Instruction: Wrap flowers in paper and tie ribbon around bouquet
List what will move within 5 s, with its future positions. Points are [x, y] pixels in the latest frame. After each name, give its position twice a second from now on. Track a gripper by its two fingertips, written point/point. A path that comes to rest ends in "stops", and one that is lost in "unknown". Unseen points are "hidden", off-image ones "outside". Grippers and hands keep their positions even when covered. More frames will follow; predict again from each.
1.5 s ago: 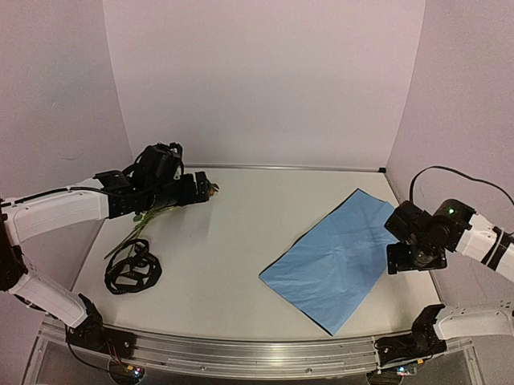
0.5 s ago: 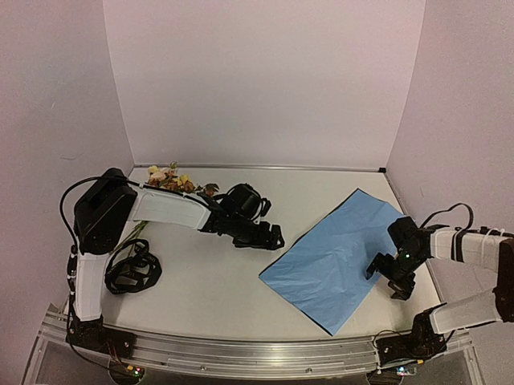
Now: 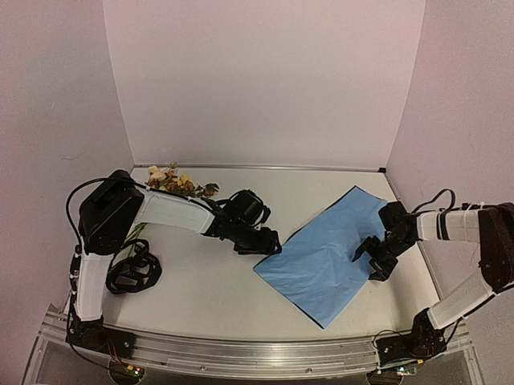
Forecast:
two-tone blue wrapping paper: [327, 255] [314, 250] [302, 245] [300, 244] [301, 244] [292, 242] [273, 232] [279, 230] [290, 231] [293, 233] [296, 233]
robot's left gripper: [261, 252]/[281, 251] [241, 252]/[262, 251] [211, 250]/[232, 244] [218, 253]/[232, 244] [225, 250]/[227, 248] [222, 243]/[222, 243] [229, 230]/[230, 230] [247, 223]/[247, 223] [257, 222]/[258, 222] stops
robot's right gripper: [353, 260]/[369, 277] [342, 268]/[349, 273] [329, 269]/[334, 272] [328, 269]/[333, 272] [329, 270]/[333, 272] [325, 268]/[328, 269] [285, 251]/[292, 254] [281, 243]/[301, 253] [280, 247]/[304, 243] [259, 247]/[281, 233] [257, 231]/[272, 222]

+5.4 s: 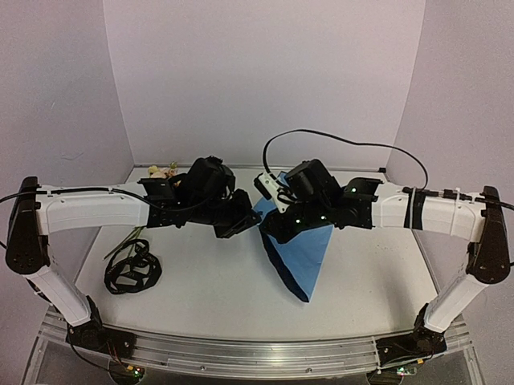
two-tone blue wrapping paper: [297, 232] [296, 237] [296, 235] [287, 225] [288, 224] [293, 226] [297, 228] [290, 220] [282, 214] [278, 218] [280, 232]
robot's left gripper: [259, 220]/[259, 220] [212, 231]/[232, 211] [210, 270]/[230, 252] [227, 282]/[246, 263] [229, 263]/[235, 254] [240, 248]/[249, 238] [236, 271]/[251, 250] [232, 276]/[240, 249] [239, 252]/[239, 251] [220, 214]/[220, 214] [209, 236]/[209, 236]
robot's right gripper: [263, 227]/[265, 226] [272, 226]/[272, 226] [290, 219]/[290, 219] [279, 182]/[279, 182] [301, 201]/[301, 201] [342, 214]/[343, 214] [291, 171]/[291, 171] [275, 154]/[276, 154] [284, 167]/[284, 167] [363, 247]/[363, 247] [351, 274]/[373, 267]

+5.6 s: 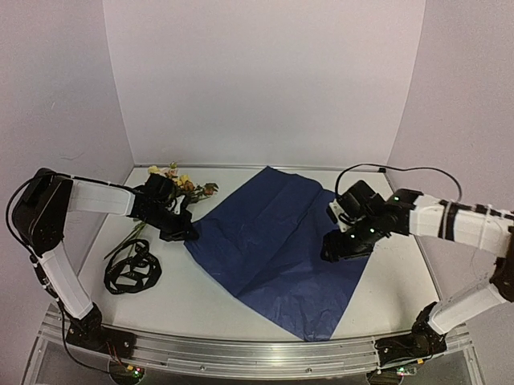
two-tone blue wrapping paper: [283, 249] [280, 247] [277, 247] [274, 248] stops
bunch of flowers: [165, 199] [165, 199] [165, 199] [165, 199] [165, 199] [165, 199] [153, 194] [183, 175] [213, 157] [244, 151] [278, 181]
black ribbon: [133, 268] [133, 268] [133, 268] [133, 268] [133, 268] [133, 268] [145, 272] stops
robot's left gripper: [197, 237]/[197, 237] [193, 232]/[194, 232] [178, 232]/[187, 229] [143, 205]/[169, 198] [130, 214]/[153, 210] [139, 220]/[154, 219] [144, 210]/[146, 209] [135, 175]/[137, 175] [169, 143]/[171, 143] [256, 181]/[257, 180] [276, 206]/[277, 205]
robot's right gripper: [322, 257]/[340, 254] [290, 260]/[300, 261] [297, 265]/[305, 266] [307, 269]/[319, 269] [307, 257]/[324, 257] [311, 259]/[330, 258] [311, 260]/[330, 259] [310, 263]/[330, 262] [318, 259]/[339, 259] [338, 258]/[359, 261] [345, 265]/[366, 268]

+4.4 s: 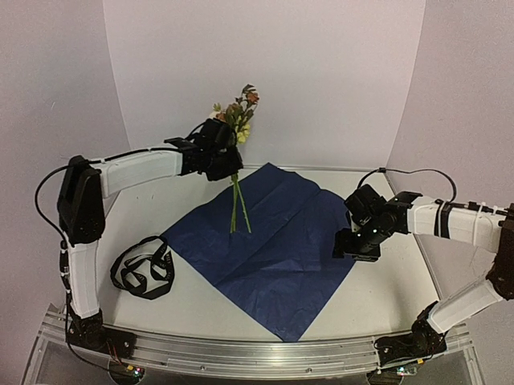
bunch of flowers: [235, 143] [269, 173] [275, 188] [275, 197] stops
robot's left gripper: [235, 168]/[236, 167] [275, 199]/[277, 199] [275, 213]/[277, 213] [271, 213]/[284, 209] [238, 214]/[260, 205] [186, 255]/[207, 239] [195, 276]/[207, 261] [212, 280]/[217, 273] [218, 271]/[219, 271] [215, 269]/[215, 269] [213, 273]/[213, 272]
robot's right gripper: [334, 255]/[355, 257] [345, 263]/[366, 266] [344, 266]/[365, 269] [342, 269]/[365, 273] [338, 274]/[361, 272] [332, 281]/[354, 270] [327, 282]/[348, 266] [320, 278]/[340, 260] [315, 279]/[334, 258] [324, 307]/[334, 277] [321, 317]/[325, 282]

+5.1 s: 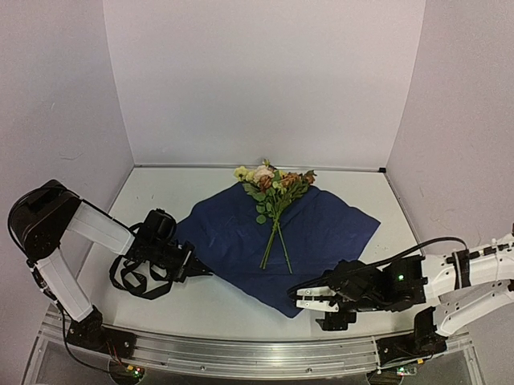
robot's left gripper: [212, 272]/[212, 272] [206, 275]/[206, 275] [195, 278]/[196, 278] [173, 265]/[186, 253] [191, 231]/[201, 226] [224, 252]/[230, 251] [224, 266]/[226, 266] [220, 266]/[221, 266] [218, 261]/[220, 261] [224, 250]/[230, 251] [231, 276]/[233, 277]
robot's right gripper: [318, 320]/[319, 284] [289, 306]/[290, 282] [292, 298]/[292, 297] [283, 269]/[283, 269] [273, 241]/[273, 241] [277, 238]/[278, 238] [271, 239]/[278, 228] [286, 240]/[299, 234] [284, 270]/[293, 268] [281, 272]/[289, 270] [276, 264]/[290, 261]

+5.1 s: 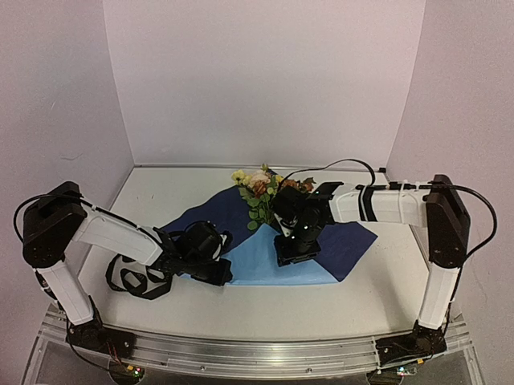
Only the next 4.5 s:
robot's right gripper: [279, 265]/[293, 261] [280, 278]/[288, 274] [285, 279]/[293, 276] [305, 284]/[312, 281] [333, 286]/[343, 282] [332, 282]/[350, 286] [334, 271]/[346, 281] [337, 276]/[349, 287] [331, 273]/[339, 283] [335, 277]/[336, 279]

